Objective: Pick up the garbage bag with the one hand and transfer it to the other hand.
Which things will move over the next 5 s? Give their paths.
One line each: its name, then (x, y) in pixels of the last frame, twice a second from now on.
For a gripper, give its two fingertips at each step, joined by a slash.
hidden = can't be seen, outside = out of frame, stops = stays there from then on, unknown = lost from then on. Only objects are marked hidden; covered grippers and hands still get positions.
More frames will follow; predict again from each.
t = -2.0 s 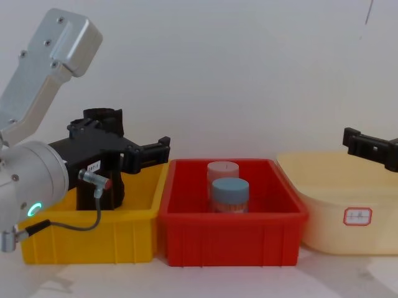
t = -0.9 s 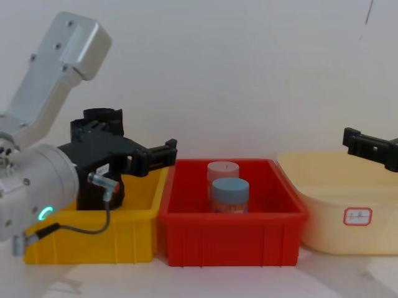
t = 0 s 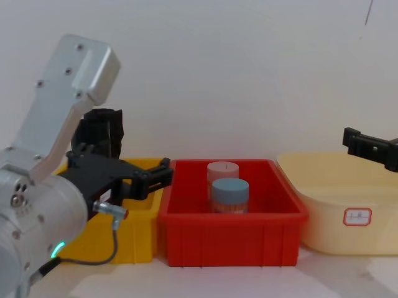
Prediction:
black garbage bag roll: (93, 181) (93, 181) (93, 181) (93, 181) (93, 181) (93, 181) (95, 179) (98, 173) (101, 166) (113, 140) (156, 92)
left gripper: (168, 172)/(104, 153) (132, 174)/(61, 155) (122, 177)/(53, 163) (128, 168)/(62, 159) (126, 157)/(62, 149) (120, 152)/(58, 145) (117, 149)/(59, 143) (118, 145)/(70, 141) (120, 141)/(81, 138) (131, 116)/(97, 114) (175, 67)/(144, 66)

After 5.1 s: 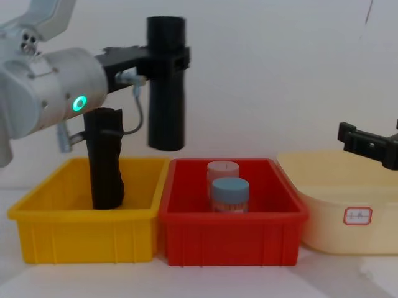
black garbage bag roll: (166, 83) (228, 72) (261, 70) (278, 72) (286, 75) (287, 74) (286, 74) (287, 74) (293, 77) (302, 80) (320, 77)
left gripper: (185, 58)/(154, 57) (249, 43)/(217, 43) (283, 39)/(252, 41) (302, 40)/(270, 42) (310, 41)/(279, 43) (313, 39)/(281, 42) (312, 39)/(281, 41) (309, 40)/(278, 42) (314, 40)/(274, 43) (321, 40)/(268, 44) (322, 40)/(264, 44)
right gripper: (342, 133)/(397, 120) (325, 124)/(382, 107) (310, 130)/(364, 117) (293, 130)/(345, 120) (275, 124)/(324, 114) (258, 119)/(307, 107) (254, 122)/(296, 109) (262, 123)/(296, 113) (268, 122)/(300, 114) (273, 120)/(304, 113) (287, 114)/(318, 109)

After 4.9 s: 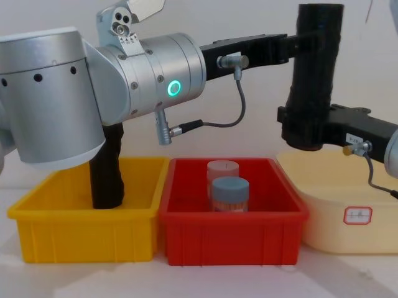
black garbage bag roll: (312, 77) (353, 76) (355, 135) (365, 173) (387, 182) hidden hidden hidden hidden hidden hidden
left gripper: (322, 40)/(264, 44) (322, 40)/(264, 44) (322, 40)/(264, 44) (308, 46)/(250, 49) (275, 62)/(217, 62) (249, 73)/(192, 71) (230, 81)/(173, 79) (218, 86)/(161, 83) stops
right gripper: (280, 115)/(312, 110) (311, 109)/(341, 106) (336, 118)/(369, 116) (349, 124)/(388, 122) (342, 124)/(393, 118) (319, 124)/(372, 115) (283, 124)/(334, 113) (253, 134)/(301, 120) (229, 160)/(274, 141) (217, 177)/(260, 156) (215, 183)/(256, 162)

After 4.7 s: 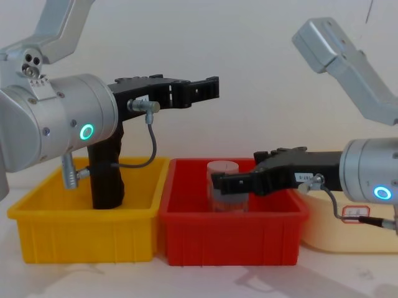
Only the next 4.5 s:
blue-lidded toothpick jar: (230, 210) (230, 210) (232, 209) (233, 208) (239, 197) (249, 171) (259, 145) (300, 127) (334, 139) (352, 184)
right gripper: (215, 182)/(257, 160) (214, 183)/(255, 163) (215, 189)/(252, 171) (217, 195)/(249, 180) (223, 188)/(251, 175) (234, 160)/(262, 149) (244, 132)/(272, 124) (286, 116)/(314, 108) (318, 114)/(353, 105) (334, 131)/(379, 117)

